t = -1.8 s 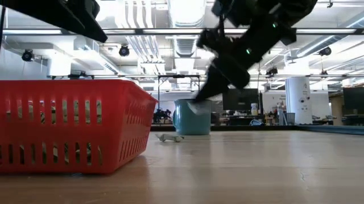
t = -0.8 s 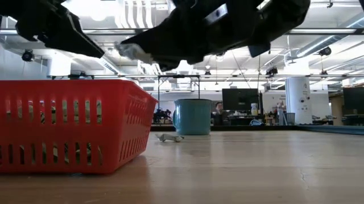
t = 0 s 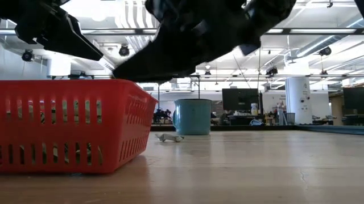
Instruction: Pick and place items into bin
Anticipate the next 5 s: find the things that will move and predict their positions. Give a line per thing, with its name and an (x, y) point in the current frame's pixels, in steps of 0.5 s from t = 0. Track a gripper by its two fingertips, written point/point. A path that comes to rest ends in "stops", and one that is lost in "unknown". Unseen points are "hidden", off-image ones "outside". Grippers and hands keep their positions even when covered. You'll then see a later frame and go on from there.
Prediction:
twisted white paper scrap: (169, 138) (169, 138) (173, 138) (175, 138) (177, 137) (170, 116) (155, 80) (137, 36) (121, 43) (70, 71) (45, 83)
robot's left gripper: (101, 53)/(100, 56) (101, 53)/(100, 56) (101, 53)/(100, 56) (101, 53)/(100, 56) (101, 54)/(99, 56) (101, 54)/(99, 56) (101, 54)/(99, 56) (102, 53)/(100, 55) (94, 64)/(84, 64) (83, 82)/(66, 82) (88, 98)/(67, 100)
robot's right gripper: (113, 73)/(111, 77) (145, 119)/(147, 118) (161, 135)/(163, 133) (166, 136)/(167, 135) (173, 136)/(176, 131) (178, 141)/(179, 138) (174, 122)/(174, 122) (138, 29)/(138, 29) (119, 47)/(119, 48) (125, 23)/(117, 38) (157, 23)/(156, 31)

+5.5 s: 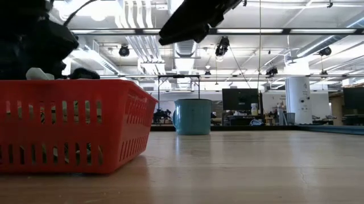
red plastic basket: (73, 126) (81, 126) (85, 126) stops
robot's left gripper: (100, 110)/(77, 115) (114, 143)/(91, 151) (106, 145)/(99, 147) (116, 107)/(116, 107) (73, 34)/(73, 33) (90, 59)/(90, 59) (111, 76)/(97, 68) (97, 63)/(66, 41) outside outside outside
robot's right gripper: (162, 35)/(161, 41) (175, 47)/(173, 52) (181, 53)/(178, 57) (187, 59)/(185, 63) (220, 96)/(217, 94) (249, 122)/(246, 119) (256, 113)/(254, 111) (240, 101)/(239, 99) (236, 92)/(236, 91) (215, 48)/(216, 48) outside

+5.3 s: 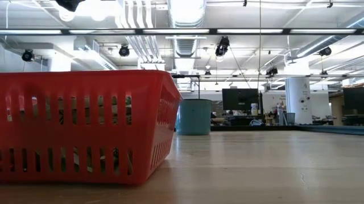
robot's left gripper: outside outside outside (91, 1)/outside (86, 13)/(79, 7) (85, 8)/(78, 1) (90, 29)/(84, 23) (90, 49)/(82, 44) (91, 61)/(83, 58) (92, 72)/(84, 70) (92, 77)/(84, 76)
robot's right gripper: outside outside outside outside (291, 11)/(288, 13) (297, 16)/(294, 18) (297, 21)/(294, 23) (296, 30)/(293, 32) (297, 45)/(294, 47) stops

